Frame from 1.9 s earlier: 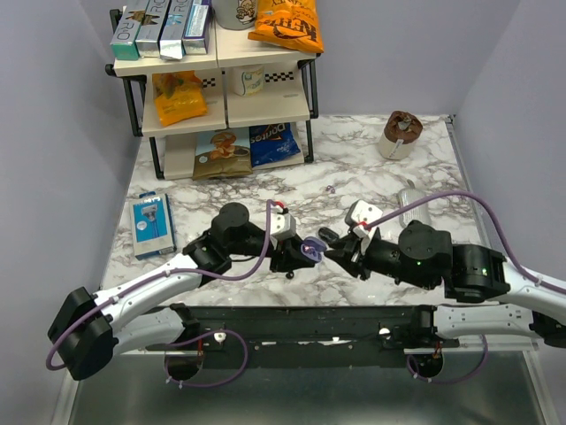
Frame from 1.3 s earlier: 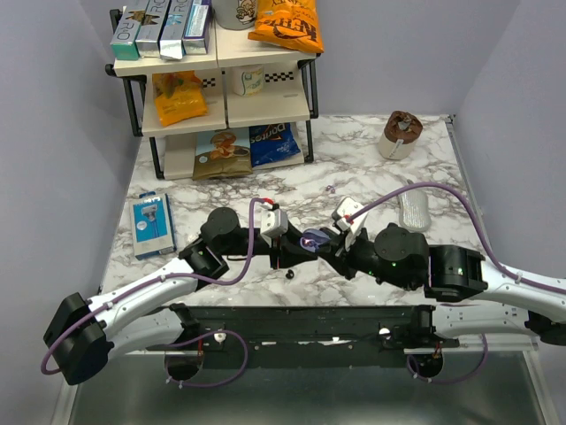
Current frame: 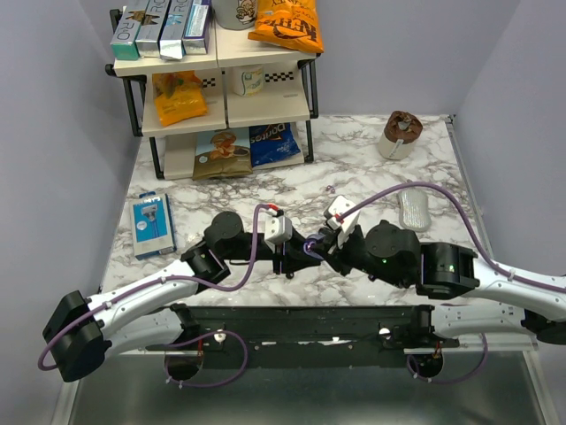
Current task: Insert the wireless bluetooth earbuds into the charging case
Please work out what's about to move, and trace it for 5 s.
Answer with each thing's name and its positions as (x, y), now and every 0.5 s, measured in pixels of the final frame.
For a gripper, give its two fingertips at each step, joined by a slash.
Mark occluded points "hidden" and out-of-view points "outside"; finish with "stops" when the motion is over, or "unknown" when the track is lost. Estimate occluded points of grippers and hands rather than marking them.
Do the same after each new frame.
purple charging case: (314, 246) (315, 249) (315, 249) (315, 250) (313, 249) (313, 244) (313, 244) (311, 243) (303, 243) (295, 244) (287, 242)
purple earbud: (309, 246) (310, 248) (310, 248) (310, 249) (308, 249) (308, 245) (307, 245) (304, 245) (296, 245) (289, 246) (282, 244)
robot's left gripper: (321, 252)/(322, 262) (321, 253)/(322, 263) (321, 253)/(322, 263) (321, 254)/(321, 264) (320, 253)/(320, 263) (320, 249)/(321, 260) (319, 248)/(320, 259) (317, 250)/(318, 260) (314, 252)/(315, 263) (305, 252)/(307, 261) (293, 242)/(297, 251)
robot's right gripper: (313, 245)/(316, 241) (318, 241)/(321, 236) (315, 241)/(318, 237) (313, 244)/(316, 240) (310, 249)/(314, 244) (313, 246)/(320, 237) (314, 250)/(319, 242) (313, 253)/(319, 243) (314, 249)/(320, 239) (338, 200)/(346, 200) (323, 174)/(332, 175)

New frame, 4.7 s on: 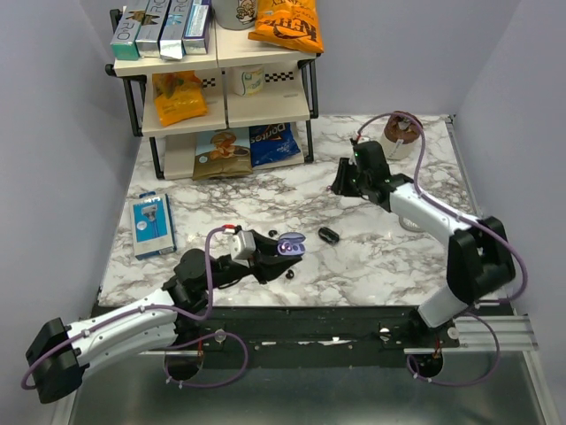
purple earbud: (330, 189) (330, 189) (330, 189) (330, 190) hidden hidden hidden hidden (304, 235) hidden hidden
robot's right gripper: (331, 188)/(340, 188) (324, 177)/(332, 178) (325, 181)/(332, 181) (326, 185)/(332, 185) (328, 190)/(331, 190) (306, 209)/(308, 207) (303, 231)/(304, 230) (302, 238)/(307, 231) (293, 220)/(300, 216) (297, 234)/(303, 232) (298, 234)/(306, 231)

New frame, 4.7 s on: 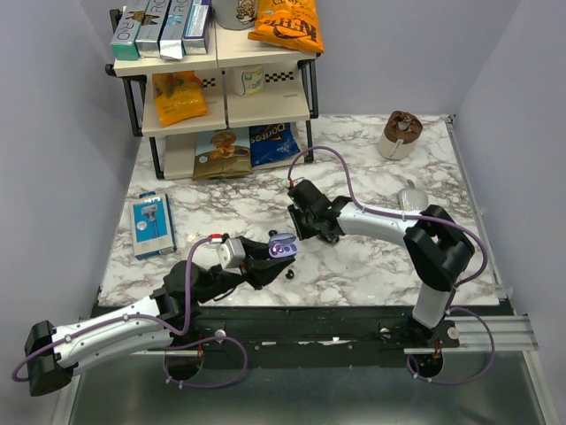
purple charging case: (282, 246) (283, 246) (284, 247) (284, 247) (284, 247) (284, 246) (287, 239) (293, 241) (303, 257) (310, 266) (310, 262)
purple earbud: (277, 250) (278, 250) (279, 251) (279, 251) (279, 251) (279, 250) (281, 242) (286, 243) (296, 256) (302, 264) (302, 260)
purple earbud: hidden hidden hidden hidden hidden hidden hidden (350, 254) (339, 272) (330, 277) (323, 268)
robot's left gripper: (290, 248)/(295, 257) (291, 248)/(296, 257) (292, 249)/(296, 258) (292, 249)/(296, 258) (292, 249)/(296, 258) (290, 248)/(295, 257) (288, 241)/(293, 251) (310, 249)/(311, 259) (316, 270)/(313, 281) (316, 273)/(312, 283) (317, 267)/(314, 278)
robot's right gripper: (298, 234)/(305, 231) (298, 234)/(306, 231) (302, 234)/(310, 230) (306, 233)/(311, 231) (310, 231)/(310, 231) (324, 219)/(324, 219) (344, 220)/(344, 220) (357, 258)/(357, 258) (343, 275)/(343, 275) (335, 272)/(335, 272) (327, 266)/(327, 266)

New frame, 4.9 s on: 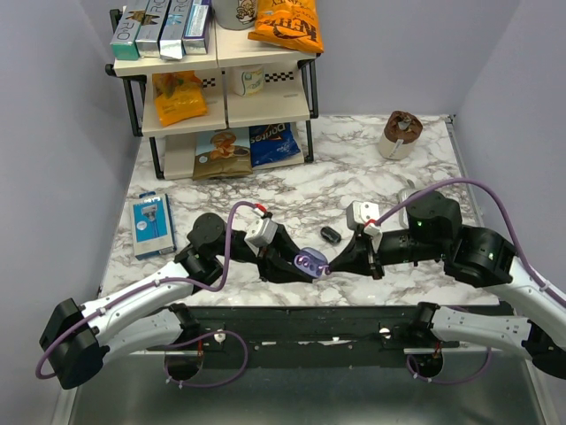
purple charging case: (310, 263) (310, 260) (310, 259) (310, 259) (310, 258) (310, 256) (310, 255) (309, 254) (308, 253) stops
purple earbud: (302, 260) (302, 258) (303, 257) (303, 256) (303, 255) (303, 254) (303, 253) (303, 252) stops
purple earbud: (325, 269) (318, 266) (318, 265) (317, 264) (317, 263) (316, 261) (316, 260) hidden hidden hidden hidden
robot's left gripper: (317, 268)/(314, 279) (318, 266)/(315, 276) (318, 264)/(315, 275) (317, 264)/(315, 274) (317, 262)/(315, 272) (317, 261)/(315, 272) (317, 260)/(315, 271) (318, 260)/(316, 271) (317, 256)/(315, 267) stops
robot's right gripper: (329, 267)/(329, 267) (324, 264)/(324, 264) (322, 263)/(322, 263) (322, 264)/(322, 264) (323, 263)/(323, 263) (322, 265)/(323, 261) (328, 267)/(328, 252) (316, 258)/(316, 253) (311, 260)/(311, 253) (306, 254)/(307, 248) (305, 250)/(307, 244)

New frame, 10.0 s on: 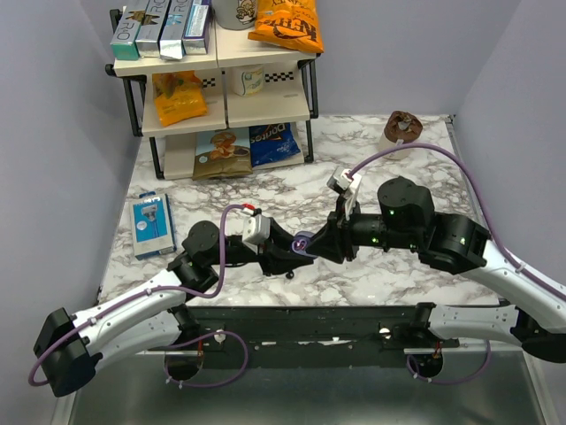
robot's right gripper: (307, 247)/(311, 238) (305, 244)/(309, 238) (305, 236)/(308, 233) (306, 232)/(306, 232) (310, 232)/(310, 232) (315, 222)/(315, 222) (313, 227)/(313, 227) (303, 237)/(303, 237) (302, 241)/(302, 241) (298, 249)/(298, 249) (307, 254)/(308, 252)

